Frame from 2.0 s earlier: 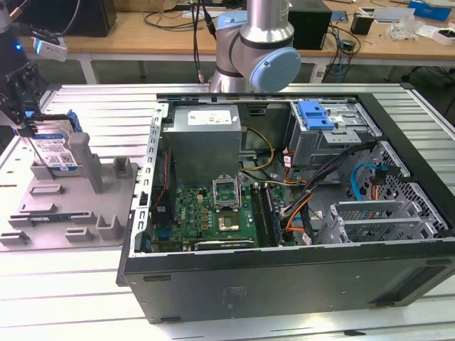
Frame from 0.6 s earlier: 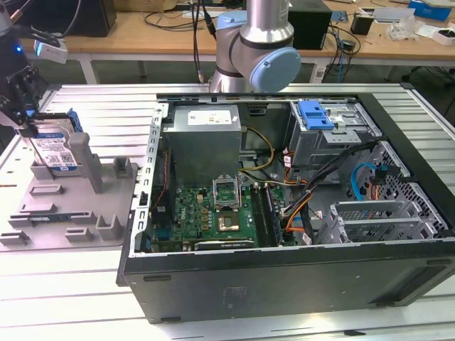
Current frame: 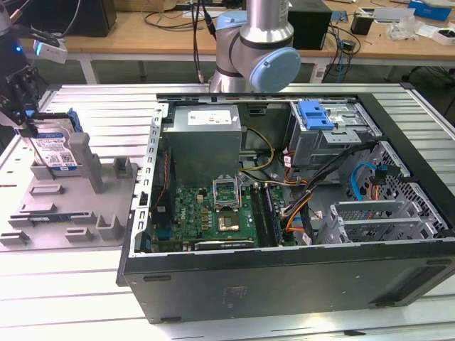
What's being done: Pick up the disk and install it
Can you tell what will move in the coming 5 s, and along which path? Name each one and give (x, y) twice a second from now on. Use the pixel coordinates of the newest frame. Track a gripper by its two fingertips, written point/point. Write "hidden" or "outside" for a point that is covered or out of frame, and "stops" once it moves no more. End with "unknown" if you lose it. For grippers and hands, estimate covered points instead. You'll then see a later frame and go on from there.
hard disk in blue caddy: (55, 145) (55, 144) (55, 144) (55, 144) (55, 143) (54, 142) (53, 141) (51, 137) (49, 132) (46, 126) (43, 119)
gripper: (40, 127)/(33, 137) (40, 127)/(33, 136) (40, 127)/(34, 136) (40, 127)/(34, 136) (40, 127)/(34, 136) (39, 126)/(33, 135) (38, 124)/(32, 132) (36, 120)/(30, 129) (34, 114)/(27, 123) (31, 108)/(24, 117) (26, 99)/(19, 108)

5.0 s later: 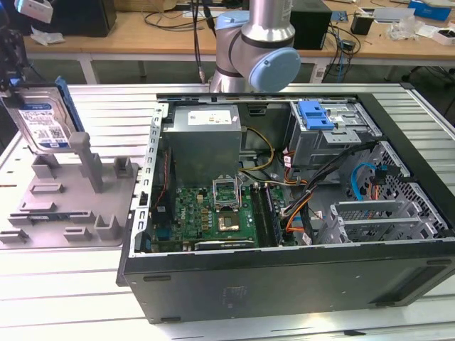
hard disk in blue caddy: (43, 119) (31, 94) (24, 79) (20, 70) (16, 62) (13, 53) (9, 44) (7, 38) (7, 38) (8, 38) (11, 39)
gripper: (26, 99)/(19, 108) (7, 64)/outside (3, 56)/outside outside outside outside outside outside stops

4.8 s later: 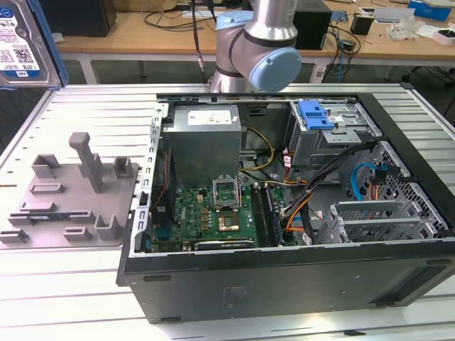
hard disk in blue caddy: (9, 38) (14, 40) (21, 43) (28, 45) (37, 49) (47, 51) (58, 54) (69, 56) (81, 59) (96, 61) (111, 63)
gripper: outside outside outside (3, 14)/outside (14, 17)/(3, 24) (23, 19)/(13, 26) (33, 21)/(23, 29) (43, 24)/(34, 31) (57, 27)/(49, 35) (69, 29)/(61, 37) (89, 32)/(82, 41)

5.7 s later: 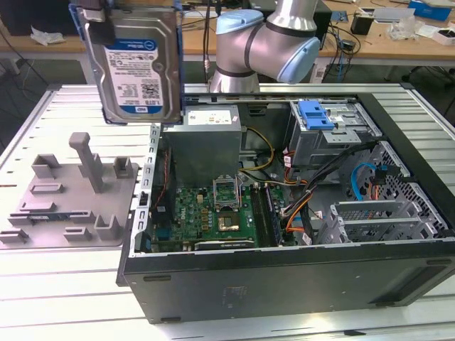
hard disk in blue caddy: (133, 67) (153, 69) (173, 72) (193, 75) (211, 77) (229, 79) (248, 81) (267, 83) (279, 84) (286, 85) (286, 85)
gripper: (114, 36)/(108, 45) (131, 39)/(127, 48) (148, 41)/(145, 51) (168, 44)/(166, 54) (185, 46)/(184, 56) (203, 49)/(203, 59) (221, 51)/(222, 62) (243, 53)/(246, 64) (258, 55)/(261, 66) stops

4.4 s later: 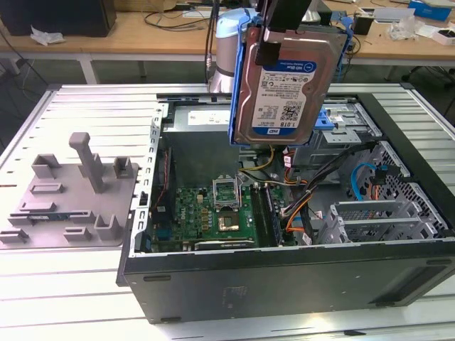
hard disk in blue caddy: (286, 85) (286, 85) (286, 85) (289, 85) (291, 85) (292, 87) (294, 90) (300, 93) (309, 97) (319, 101) (326, 105)
gripper: (259, 55)/(263, 66) (259, 55)/(263, 66) (260, 55)/(264, 66) (263, 55)/(267, 66) (264, 56)/(268, 67) (264, 56)/(268, 68) (265, 60)/(269, 73) (271, 63)/(275, 76) (281, 66)/(286, 80) (289, 70)/(295, 84) (296, 74)/(302, 89)

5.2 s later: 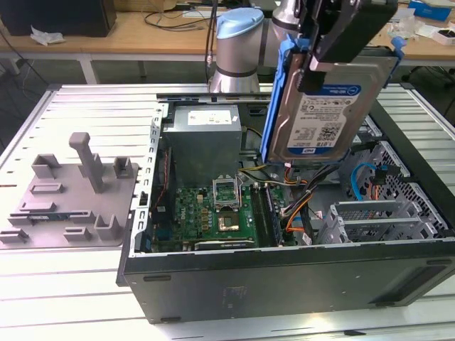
hard disk in blue caddy: (328, 107) (338, 112) (347, 117) (357, 121) (368, 125) (378, 128) (390, 131) (402, 133) (413, 136) (424, 138) (428, 138)
gripper: (298, 75)/(305, 90) (308, 81)/(315, 97) (316, 86)/(324, 102) (326, 91)/(335, 108) (338, 94)/(347, 111) (349, 96)/(359, 114) (360, 99)/(371, 117) (372, 101)/(383, 119) (386, 104)/(398, 122) (398, 106)/(411, 124) (403, 107)/(417, 126)

